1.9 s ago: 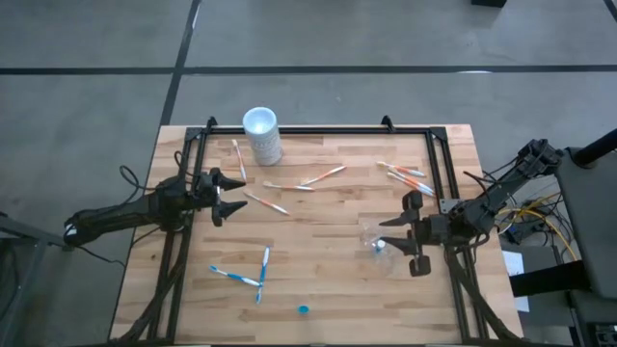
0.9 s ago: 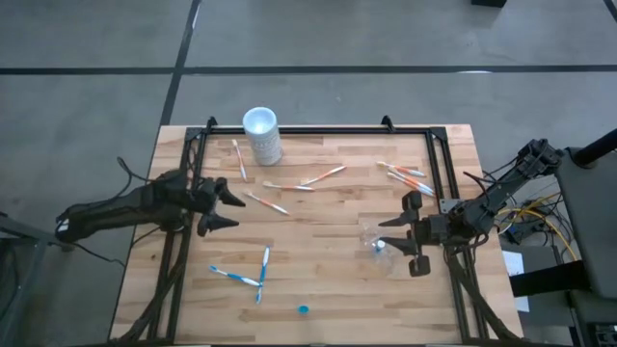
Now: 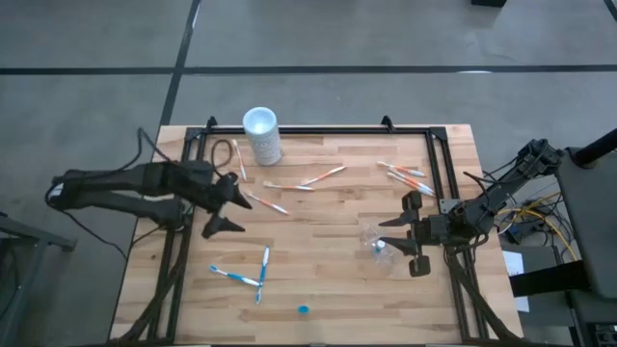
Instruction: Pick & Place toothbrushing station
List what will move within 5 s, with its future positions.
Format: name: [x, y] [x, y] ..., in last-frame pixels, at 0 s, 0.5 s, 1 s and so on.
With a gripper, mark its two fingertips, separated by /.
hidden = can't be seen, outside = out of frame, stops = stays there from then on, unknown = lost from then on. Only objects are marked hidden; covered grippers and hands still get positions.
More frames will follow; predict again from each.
robot's left gripper: [251, 208]/[244, 230] [255, 218]/[249, 243] [263, 240]/[260, 266] [282, 257]/[282, 284] [294, 289]/[291, 318] [300, 297]/[298, 325] [301, 295]/[301, 322] [305, 294]/[305, 320] [306, 294]/[306, 315] [306, 297]/[307, 312] [307, 301]/[308, 309]

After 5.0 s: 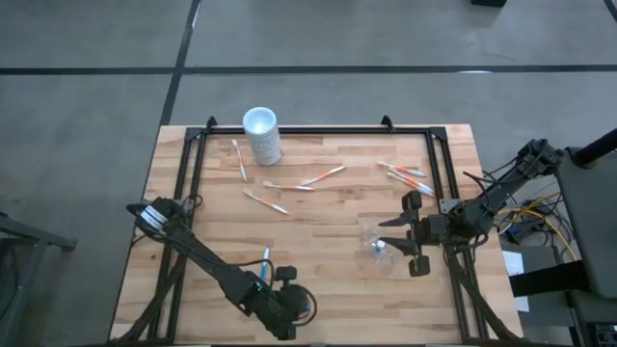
teal toothpaste tube: [303, 308] [305, 307] [309, 302] [314, 294] [323, 294] [332, 289] [334, 274] [336, 254] [341, 227] [342, 217] [342, 216]
robot's left gripper: [307, 301]/[308, 309] [309, 301]/[309, 308] [313, 298]/[313, 305] [317, 289]/[318, 297] [325, 287]/[325, 295] [334, 283]/[334, 291] [327, 263]/[326, 271] [336, 242]/[334, 250] [339, 215]/[337, 223] [339, 210]/[338, 218] [339, 210]/[338, 218]

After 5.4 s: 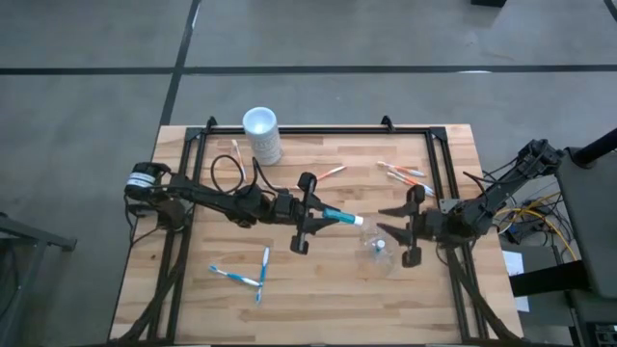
robot's right gripper: [377, 222]/[378, 212] [376, 221]/[378, 209] [375, 223]/[378, 209] [375, 223]/[377, 209] [375, 224]/[378, 208] [375, 225]/[378, 207] [375, 224]/[377, 206] [373, 222]/[375, 205] [372, 222]/[373, 204] [366, 226]/[366, 209] [353, 231]/[355, 211]

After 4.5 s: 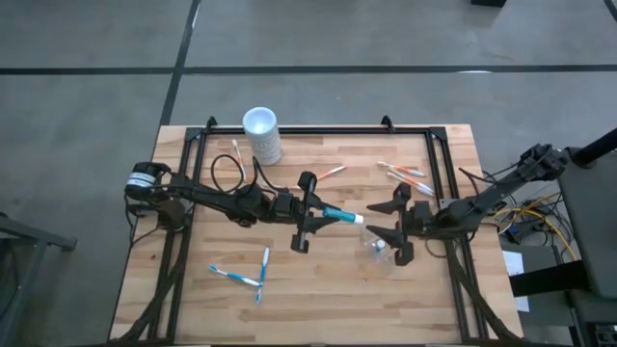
robot's right gripper: [366, 226]/[366, 209] [353, 231]/[355, 211] [352, 225]/[355, 207] stops

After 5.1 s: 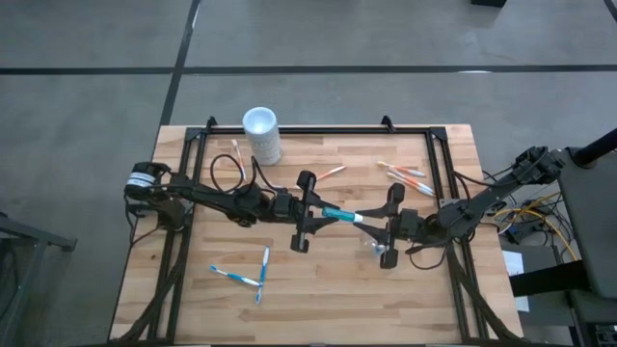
robot's left gripper: [339, 207]/[338, 217] [339, 207]/[338, 217] [339, 207]/[338, 217] [339, 206]/[338, 216] [339, 206]/[338, 217] [341, 198]/[340, 218] [342, 196]/[341, 222] [342, 195]/[341, 223] [342, 195]/[341, 223] [341, 194]/[341, 222] [337, 192]/[337, 221]

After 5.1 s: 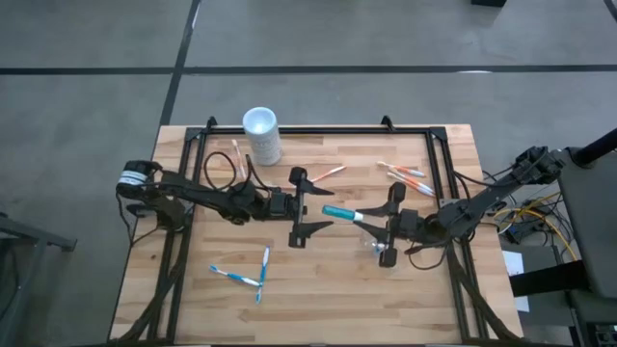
teal toothpaste tube: [342, 213] [342, 213] [342, 213] [342, 212] [347, 216] [361, 222] [383, 220] [400, 232] [398, 238] hidden hidden
robot's left gripper: [333, 192]/[332, 220] [297, 196]/[294, 222] [277, 203]/[274, 225] stops
robot's right gripper: [355, 220]/[356, 212] [355, 220]/[356, 212] [355, 220]/[356, 212] [355, 220]/[356, 212] [357, 221]/[358, 213] [375, 225]/[376, 218] [396, 222]/[398, 217] [410, 233]/[415, 231] [410, 238]/[415, 237] [403, 240]/[409, 238] [398, 239]/[404, 237]

